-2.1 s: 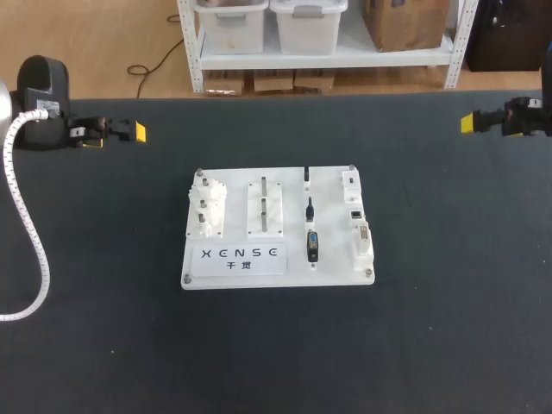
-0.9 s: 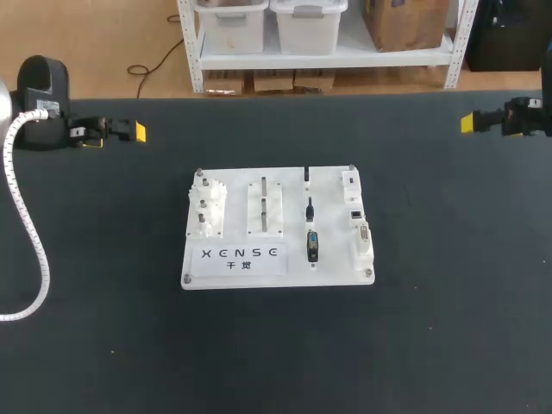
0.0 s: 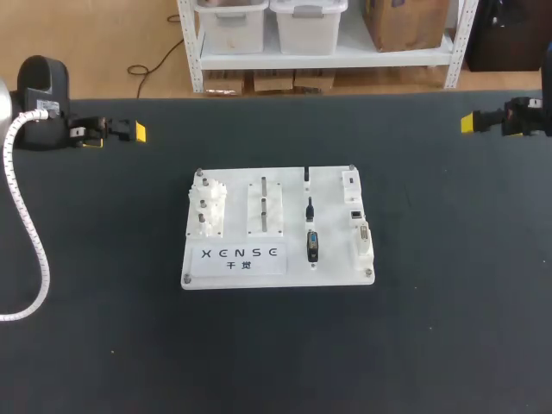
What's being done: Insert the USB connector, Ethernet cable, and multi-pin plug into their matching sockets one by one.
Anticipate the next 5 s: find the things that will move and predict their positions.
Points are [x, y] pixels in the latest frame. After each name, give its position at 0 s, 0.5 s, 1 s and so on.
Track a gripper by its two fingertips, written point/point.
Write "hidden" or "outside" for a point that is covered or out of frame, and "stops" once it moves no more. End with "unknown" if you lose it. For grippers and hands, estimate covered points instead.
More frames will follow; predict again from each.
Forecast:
robot's right gripper: [465, 127]/[503, 129] [431, 120]/[473, 122] [343, 144]/[393, 142] [305, 164]/[354, 153] [297, 162]/[346, 157] [299, 162]/[348, 157] [299, 162]/[348, 157] [296, 160]/[344, 159] [284, 156]/[329, 153] [279, 172]/[326, 167] [281, 183]/[328, 178]

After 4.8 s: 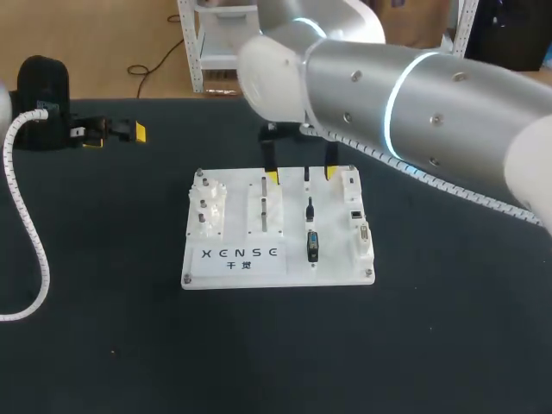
small black USB connector: [306, 174] [306, 174] [306, 174] [306, 174] [307, 174] [307, 172] [319, 167] [339, 167] [351, 170] [352, 173] [353, 175]
robot's right gripper: [280, 182]/[327, 177] [281, 185]/[328, 179] [295, 178]/[321, 176] [301, 177]/[315, 176] [307, 176]/[312, 176] [306, 174]/[311, 173] [315, 165]/[319, 165] [347, 168]/[351, 168] [351, 172]/[355, 172] [353, 174]/[357, 174] [354, 178]/[358, 178]

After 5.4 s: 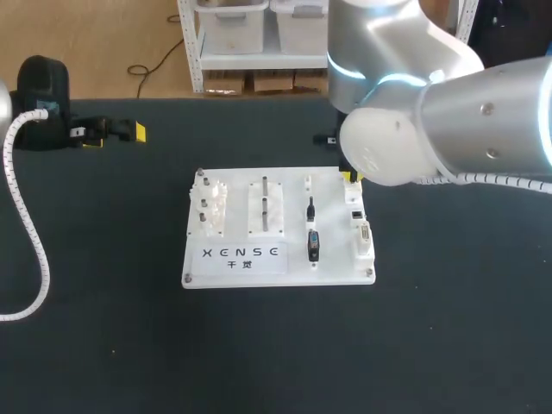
black Ethernet plug: [310, 210] [309, 210] [309, 210] [310, 210] [309, 209] [312, 208] [328, 205] [343, 201] [354, 200] [357, 202] [357, 205]
robot's right gripper: [353, 178]/[358, 178] [323, 171]/[352, 171] [290, 199]/[342, 197] [284, 210]/[335, 208] [298, 217]/[319, 216] [306, 215]/[314, 215] [318, 205]/[326, 205] [344, 204]/[352, 204] [353, 206]/[361, 206] [355, 208]/[363, 208] [354, 211]/[362, 211]

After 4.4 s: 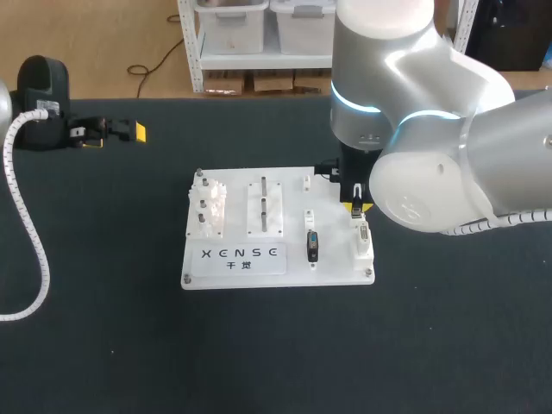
robot's right gripper: [354, 208]/[362, 208] [354, 210]/[362, 210] [355, 215]/[363, 215] [345, 206]/[364, 206] [309, 200]/[362, 198] [295, 225]/[349, 220] [293, 232]/[347, 229] [294, 233]/[347, 228] [289, 240]/[343, 236] [305, 248]/[330, 247] [308, 246]/[325, 246]

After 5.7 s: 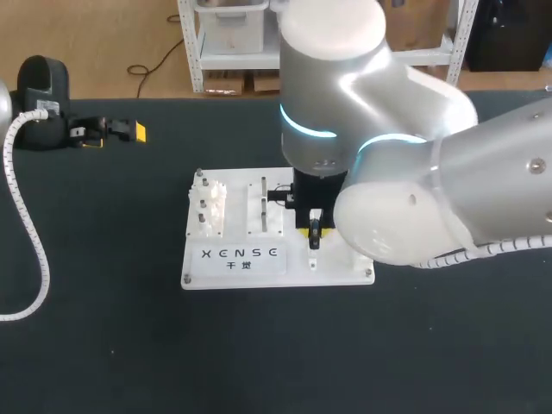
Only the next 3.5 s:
black multi-pin plug: [314, 234] [345, 220] [365, 221] [365, 224] stops
robot's right gripper: [312, 233]/[321, 233] [346, 218]/[357, 219] [363, 220]/[373, 220] [365, 223]/[375, 223] stops

